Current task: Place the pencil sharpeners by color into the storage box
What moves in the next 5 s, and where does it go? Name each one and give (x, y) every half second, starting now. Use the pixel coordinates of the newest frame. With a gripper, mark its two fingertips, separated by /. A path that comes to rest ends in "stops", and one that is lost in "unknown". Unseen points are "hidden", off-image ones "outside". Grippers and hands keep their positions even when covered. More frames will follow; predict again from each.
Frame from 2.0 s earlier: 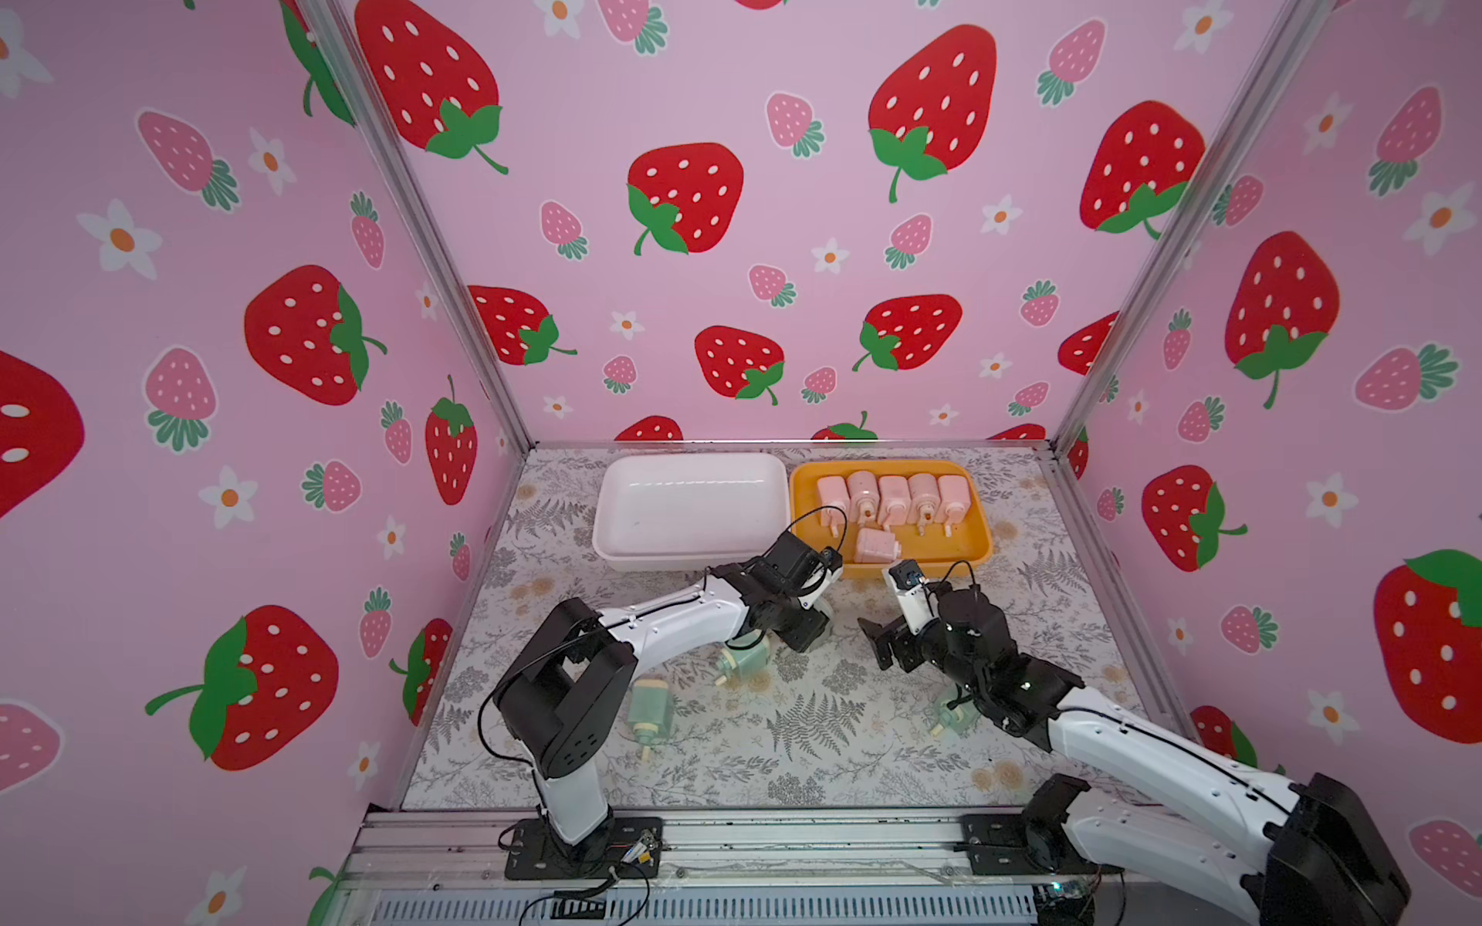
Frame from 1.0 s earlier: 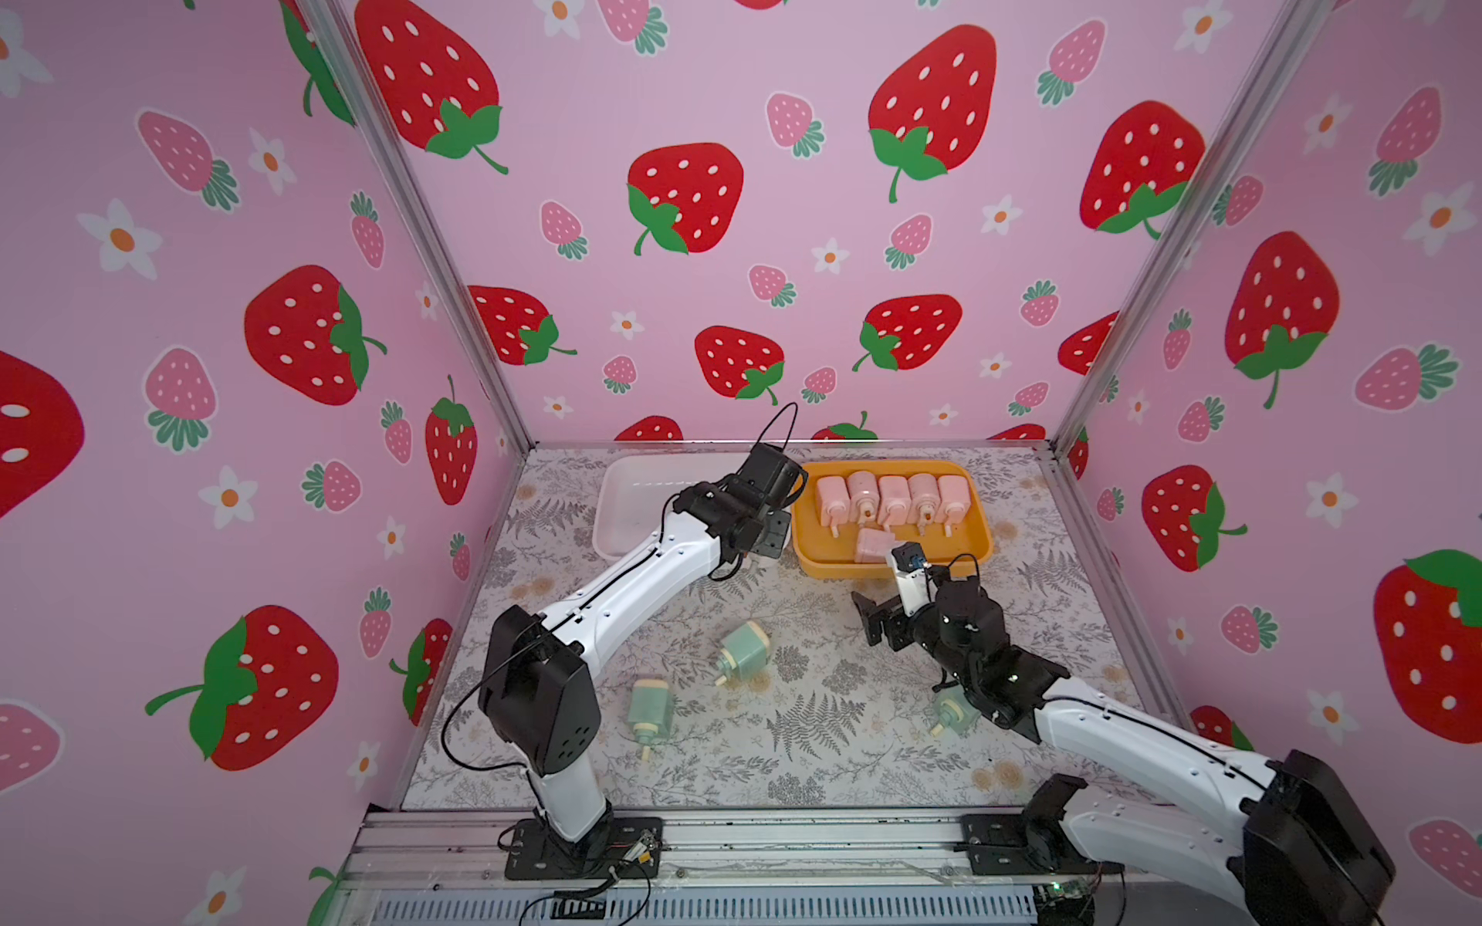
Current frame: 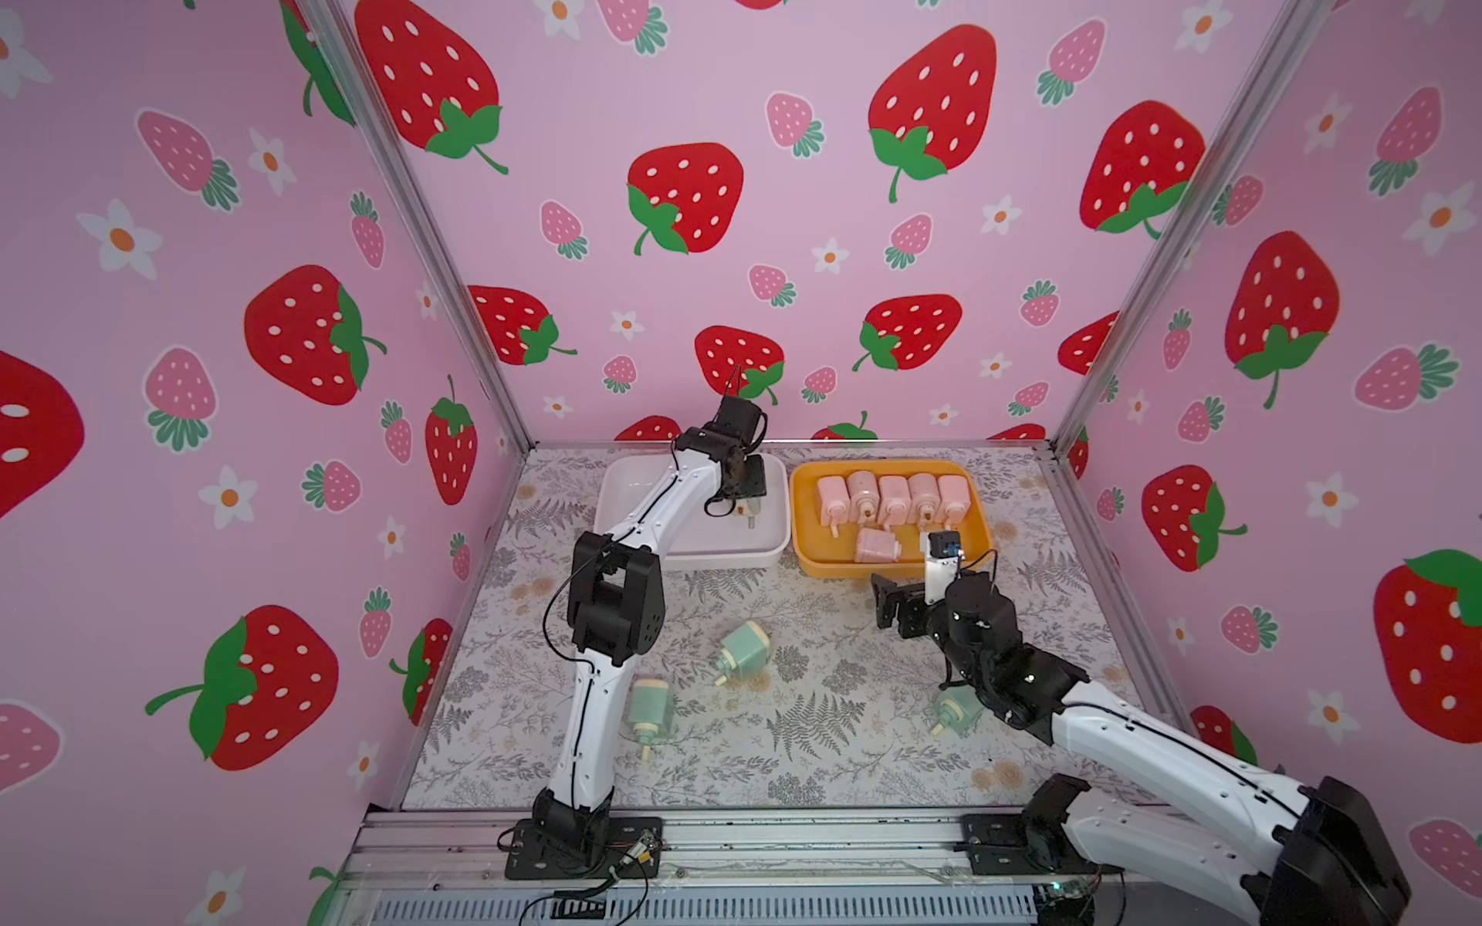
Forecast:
robot's left gripper: (730, 489)/(758, 485) (747, 494)/(776, 491) (750, 506)/(778, 503) (752, 506)/(781, 502) (750, 507)/(786, 502) (737, 503)/(787, 496) (715, 543)/(771, 539) (707, 625)/(760, 615) (725, 641)/(778, 632) (734, 652)/(788, 647) (731, 653)/(777, 666)
robot's right gripper: (873, 576)/(929, 567) (888, 584)/(945, 578) (888, 589)/(945, 582) (889, 589)/(946, 582) (889, 589)/(946, 582) (871, 597)/(924, 581) (820, 627)/(858, 590) (784, 657)/(818, 612) (781, 656)/(817, 615) (797, 654)/(835, 613) (803, 650)/(843, 610)

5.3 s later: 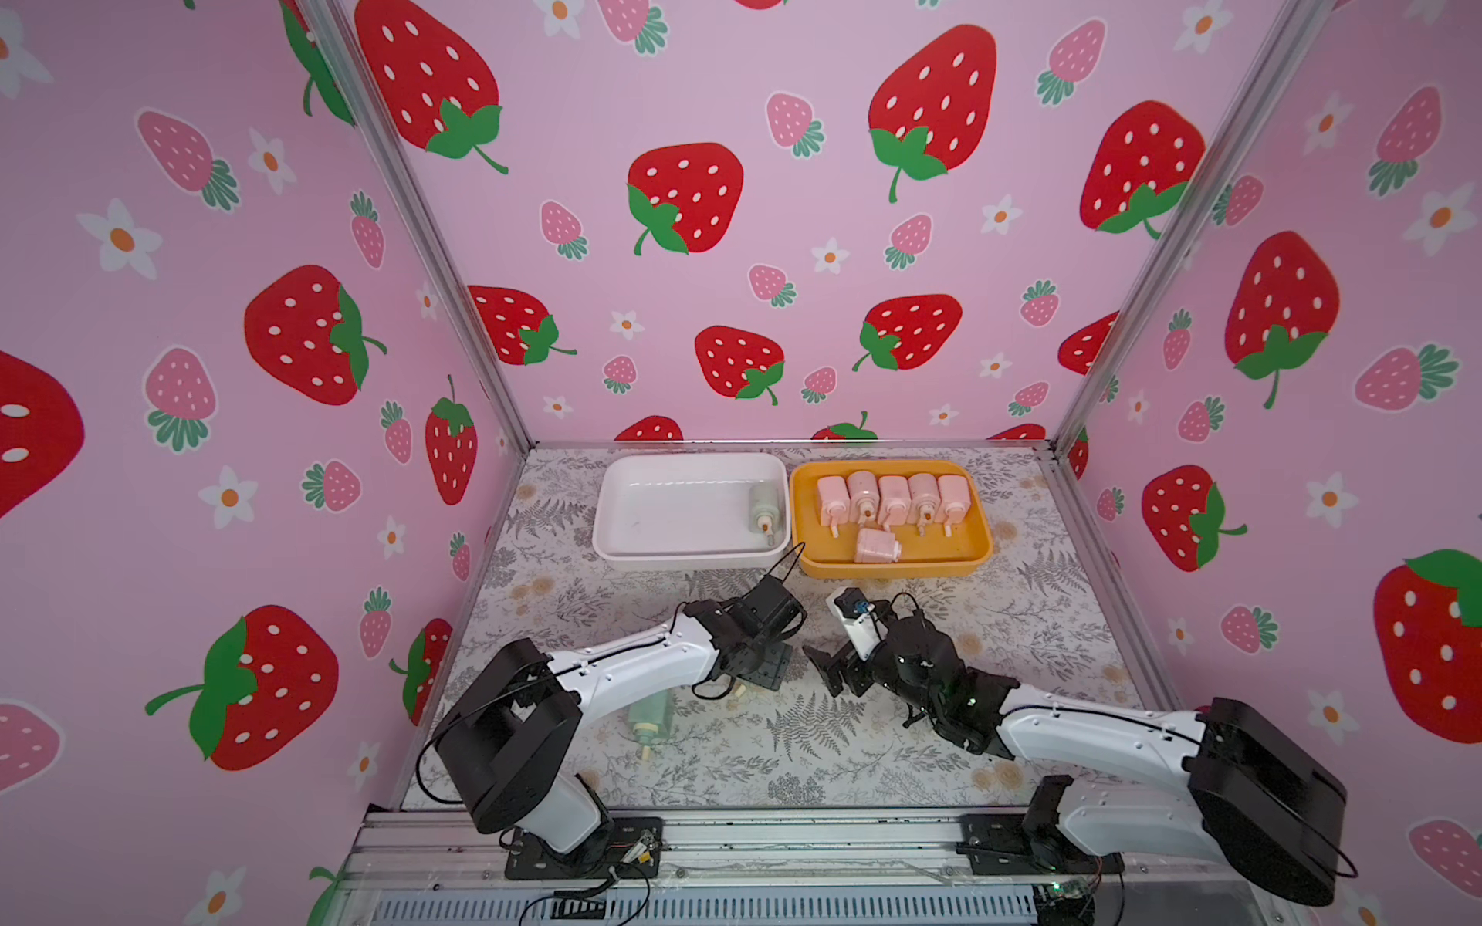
green pencil sharpener: (755, 667) (759, 660) (763, 653) (766, 646) (740, 619) (709, 572) (703, 537) (709, 501) (711, 506) (720, 508) (728, 513)
robot's left gripper: (735, 651)/(776, 666) (740, 651)/(774, 664) (743, 649)/(776, 662) (746, 631)/(780, 642) (710, 609)/(746, 615) (677, 565)/(713, 567) (677, 536)/(712, 536) (687, 500)/(720, 497) (693, 508)/(723, 503) (702, 505)/(731, 498) (713, 508)/(740, 498)
robot's right gripper: (805, 648)/(846, 608) (807, 648)/(848, 608) (807, 648)/(848, 608) (805, 634)/(849, 599) (790, 586)/(841, 564) (781, 585)/(831, 561) (793, 580)/(845, 559) (809, 585)/(862, 565) (817, 585)/(871, 566) (821, 585)/(875, 566) (828, 584)/(883, 567)

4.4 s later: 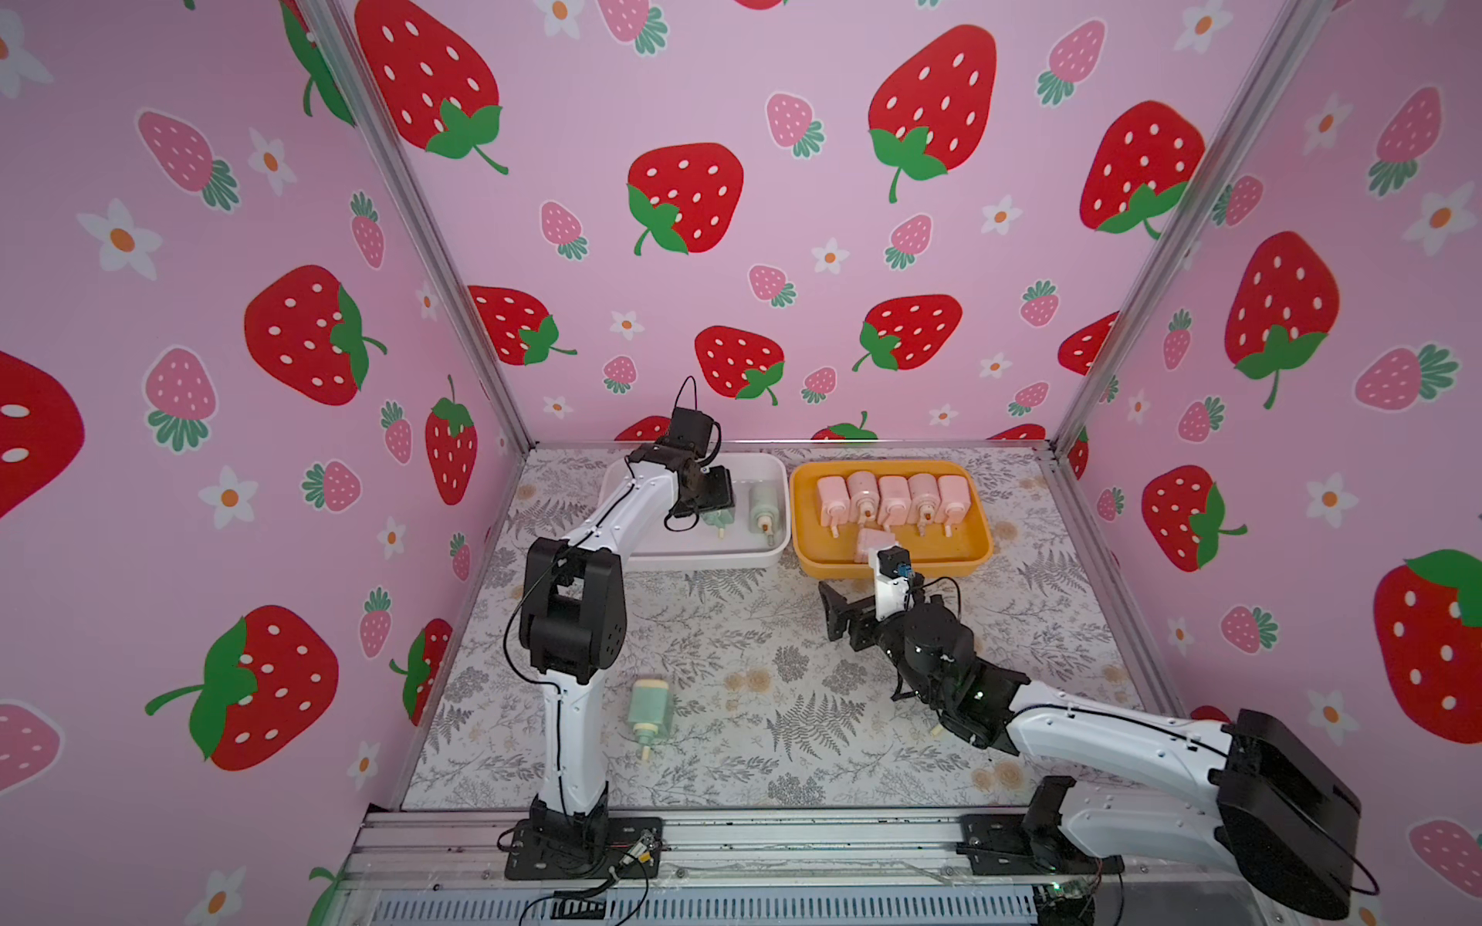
robot's left gripper: (700, 504)/(730, 497) (711, 505)/(738, 495) (716, 508)/(743, 497) (719, 509)/(745, 498) (720, 509)/(747, 500) (720, 508)/(750, 498) (722, 506)/(758, 495) (717, 502)/(756, 482) (724, 498)/(762, 478) (721, 500)/(761, 482) (705, 500)/(750, 486)
robot's right gripper: (821, 584)/(875, 566) (827, 584)/(881, 566) (839, 586)/(894, 570) (841, 588)/(897, 572) (842, 589)/(897, 573) (842, 591)/(897, 575) (841, 591)/(897, 575) (841, 594)/(896, 577) (840, 596)/(895, 579) (841, 597)/(896, 581) (890, 573)/(946, 580)

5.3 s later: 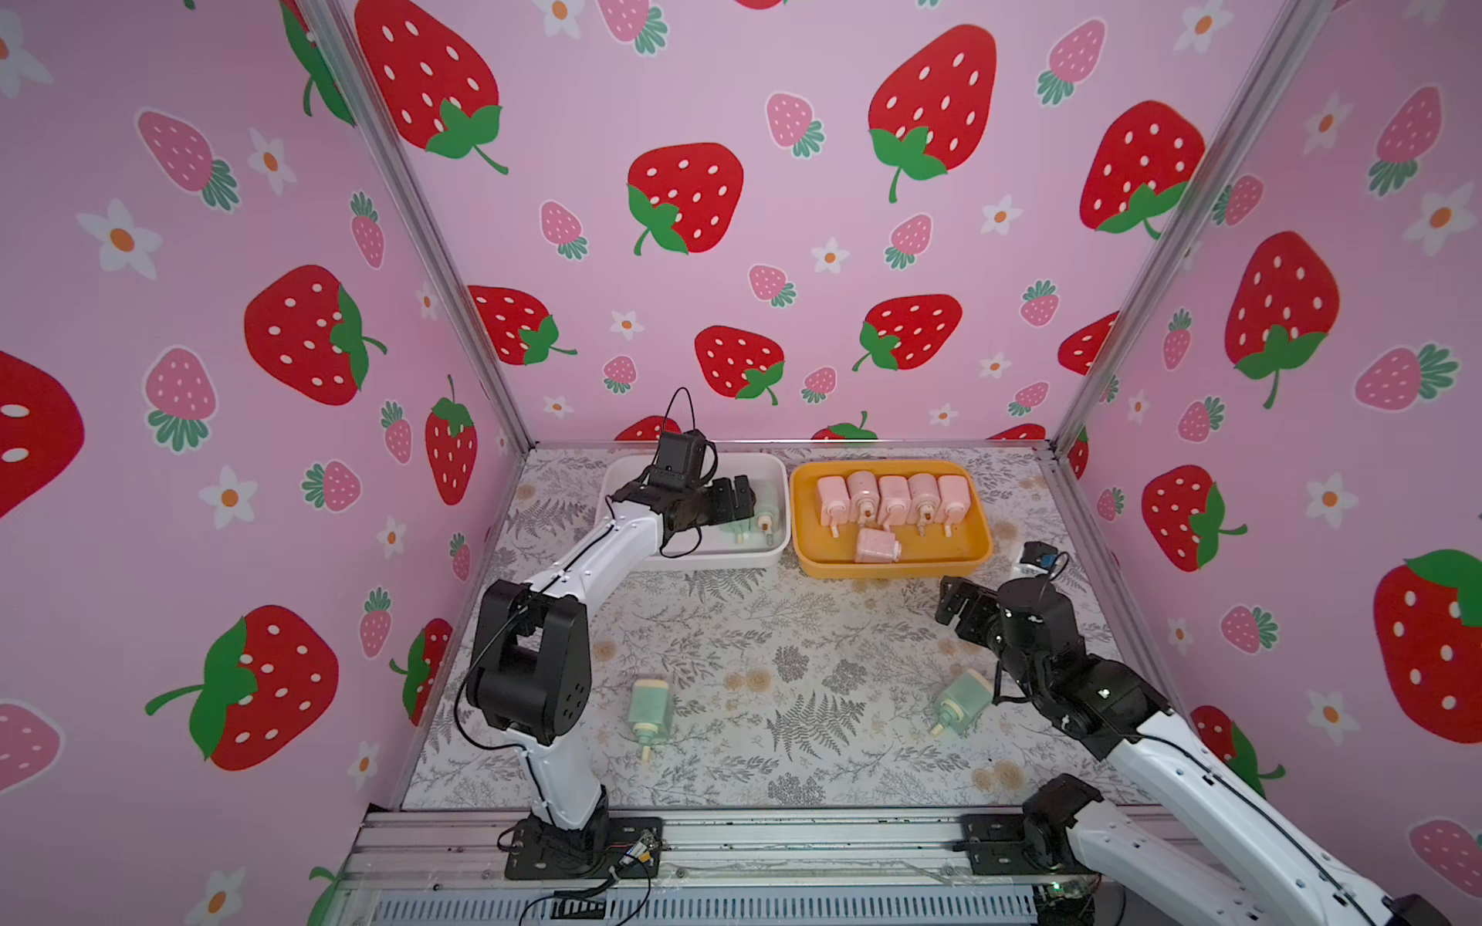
green pencil sharpener: (961, 701) (961, 701) (961, 701) (961, 698) (961, 691) (961, 690) (961, 690) (961, 692) (931, 666) (886, 626) (867, 616)
robot's left gripper: (707, 509)/(754, 497) (753, 550)/(802, 552) (759, 559)/(807, 566) (762, 564)/(811, 578) (757, 560)/(807, 576) (757, 561)/(807, 576) (755, 560)/(805, 576) (755, 560)/(805, 576) (760, 561)/(810, 578) (789, 567)/(836, 601) (826, 601)/(855, 656)
robot's right gripper: (941, 580)/(997, 599) (965, 650)/(1014, 684) (973, 656)/(1010, 700) (952, 656)/(990, 697) (955, 664)/(992, 700) (947, 653)/(991, 683) (946, 661)/(990, 683) (947, 667)/(988, 687) (939, 656)/(969, 676) (882, 597)/(904, 623) (876, 596)/(894, 624)

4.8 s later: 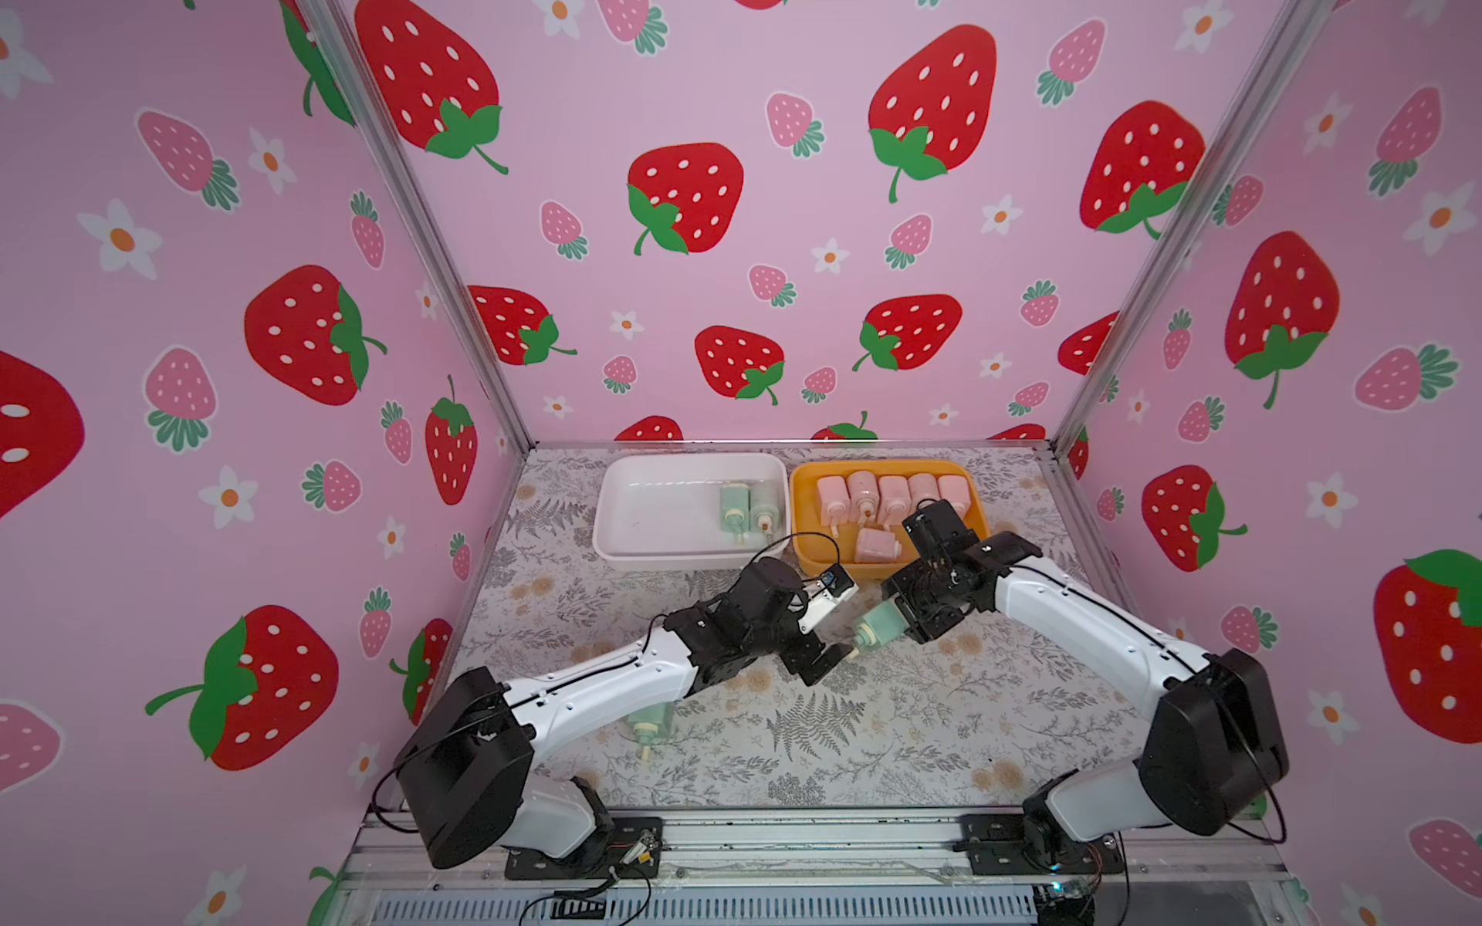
green pencil sharpener: (880, 623) (852, 609) (843, 611) (844, 610) (850, 607) (848, 607) (811, 604) (778, 572) (735, 530) (710, 506) (688, 495)
robot's left gripper: (814, 598)/(849, 648) (822, 606)/(848, 657) (816, 598)/(841, 639) (823, 598)/(845, 635) (834, 597)/(853, 628) (831, 594)/(851, 624) (792, 592)/(818, 616) (756, 572)/(787, 586) (706, 531)/(740, 536) (689, 502)/(721, 503) (666, 491)/(696, 486)
robot's right gripper: (884, 599)/(903, 627) (849, 588)/(869, 616) (839, 592)/(859, 620) (838, 594)/(857, 621) (844, 590)/(862, 618) (845, 580)/(880, 628) (846, 545)/(891, 571) (802, 556)/(851, 539) (816, 568)/(863, 542) (824, 576)/(870, 546) (817, 581)/(861, 553)

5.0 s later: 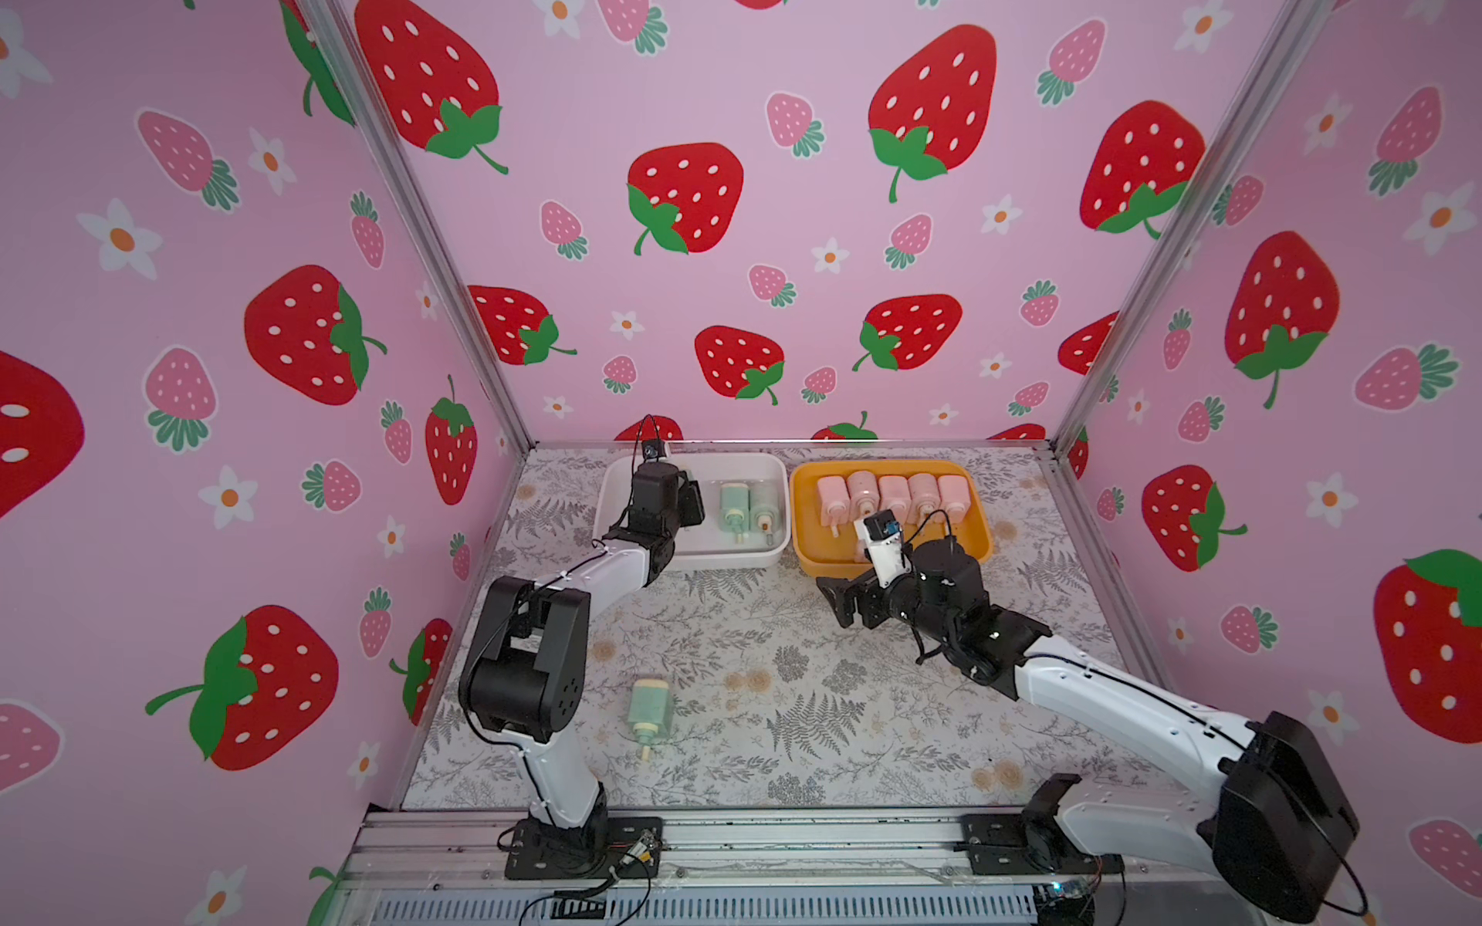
robot's left gripper: (666, 491)/(696, 486) (678, 502)/(706, 497) (683, 505)/(710, 499) (685, 508)/(712, 502) (687, 507)/(714, 501) (685, 507)/(716, 500) (683, 491)/(719, 481) (675, 506)/(715, 484) (689, 511)/(726, 489) (674, 504)/(717, 486) (655, 552)/(710, 538)

